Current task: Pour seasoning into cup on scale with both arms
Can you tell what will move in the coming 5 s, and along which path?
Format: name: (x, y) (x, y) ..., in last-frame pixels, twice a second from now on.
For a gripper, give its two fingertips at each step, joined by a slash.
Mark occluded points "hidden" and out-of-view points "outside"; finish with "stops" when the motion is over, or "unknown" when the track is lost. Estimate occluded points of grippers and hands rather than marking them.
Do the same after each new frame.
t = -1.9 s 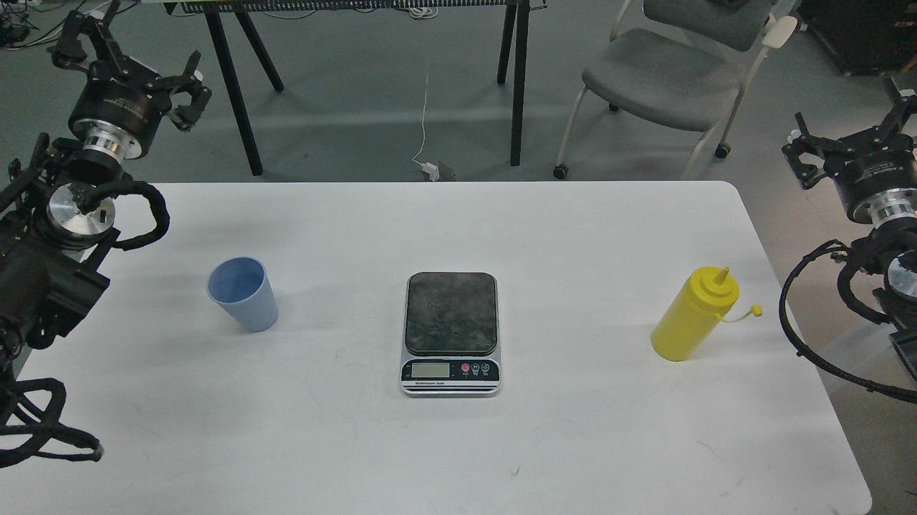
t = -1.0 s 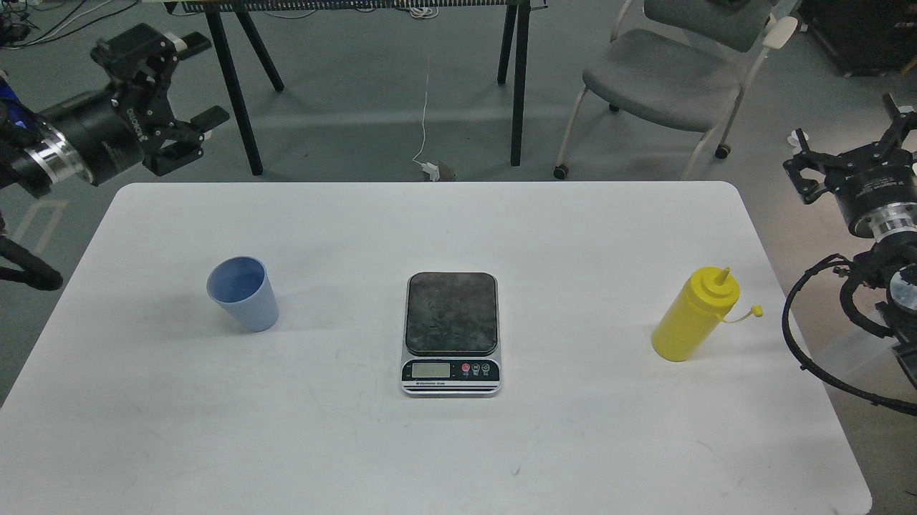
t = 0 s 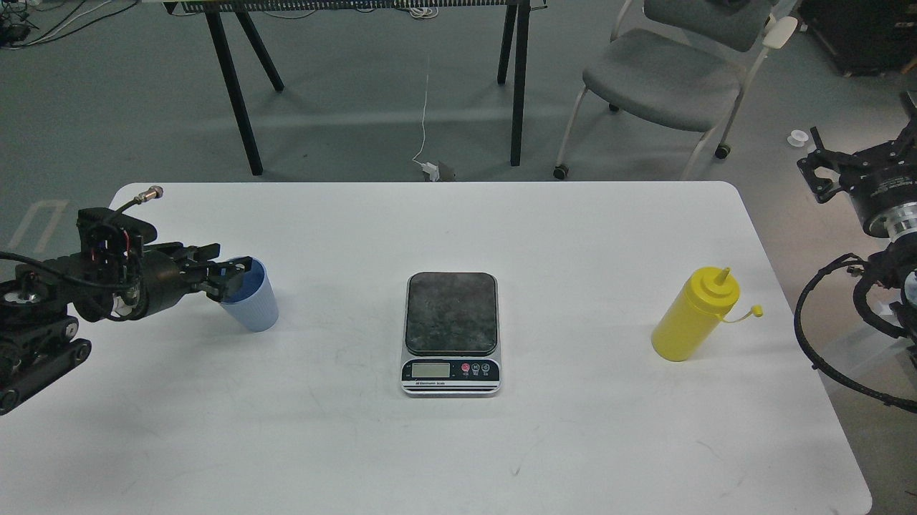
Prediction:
blue plastic cup: (244, 293) (252, 286) (356, 279) (466, 276) (457, 286) stops
yellow squeeze bottle: (695, 313) (695, 313) (695, 313) (695, 313) (695, 313) (695, 313) (695, 313) (695, 313) (695, 313) (696, 308) (701, 266)
robot's left gripper: (243, 261)/(227, 254) (234, 266)/(232, 265) (323, 187)/(322, 186) (455, 251)/(453, 248) (457, 268)/(434, 247) (433, 109)/(396, 129) outside/(325, 22) outside/(238, 2) outside/(237, 14) outside/(236, 9) outside/(230, 5)
robot's right gripper: (901, 97)/(819, 128) (913, 96)/(829, 127) outside/(859, 124) outside/(893, 124) outside/(892, 121) outside/(897, 178) (821, 296)/(754, 325) (749, 344)/(687, 362) (729, 325)/(668, 341) (731, 286)/(676, 298) (729, 256)/(697, 261)

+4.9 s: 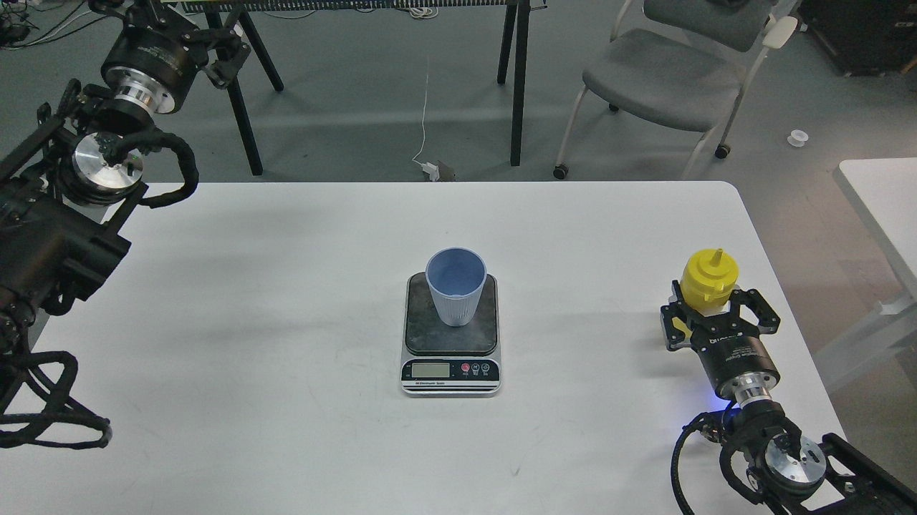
yellow squeeze bottle: (701, 298) (703, 117) (609, 43) (500, 102) (450, 149) (449, 153) (492, 133) (640, 120) (719, 184) (709, 263) (698, 293)
robot's left gripper: outside/(233, 7) outside/(211, 32) (175, 72)/(241, 111) (184, 86)/(249, 122) (185, 86)/(250, 121) (185, 85)/(250, 121) (177, 81)/(242, 118) (172, 80)/(237, 118) (165, 90)/(231, 127) stops
robot's right gripper: (713, 273)/(682, 279) (775, 49)/(737, 75) outside/(578, 26) (440, 117)/(459, 121) (419, 168)/(440, 162) (419, 188)/(439, 180) (459, 109)/(475, 118) (629, 34)/(615, 67) (739, 163)/(710, 180) (699, 259)/(669, 268) (709, 276)/(660, 290)

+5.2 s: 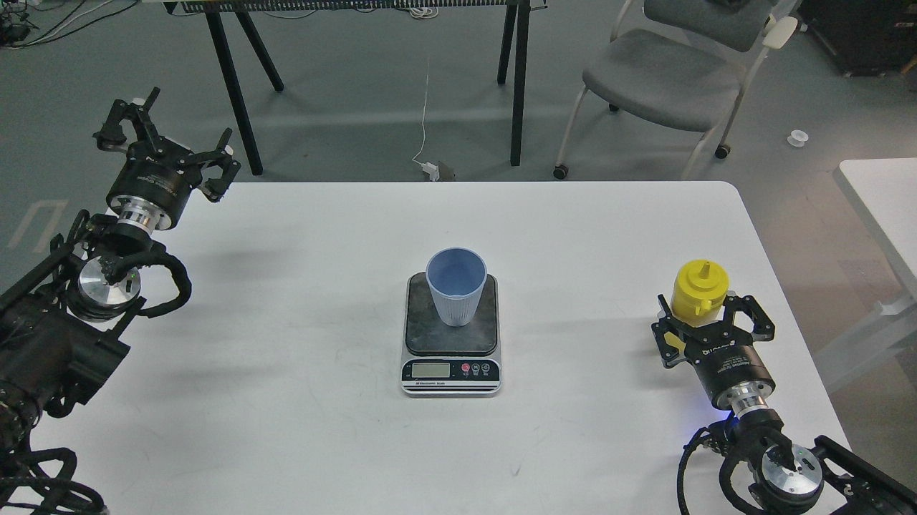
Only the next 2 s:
yellow squeeze bottle: (693, 306) (712, 316) stops
robot's left gripper: (160, 93)/(225, 131) (160, 92)/(226, 130) (152, 89)/(218, 127) (134, 87)/(203, 124) unknown
robot's right gripper: (720, 283)/(662, 300) (750, 302)/(687, 321) (831, 307)/(764, 339) outside/(883, 179) unknown

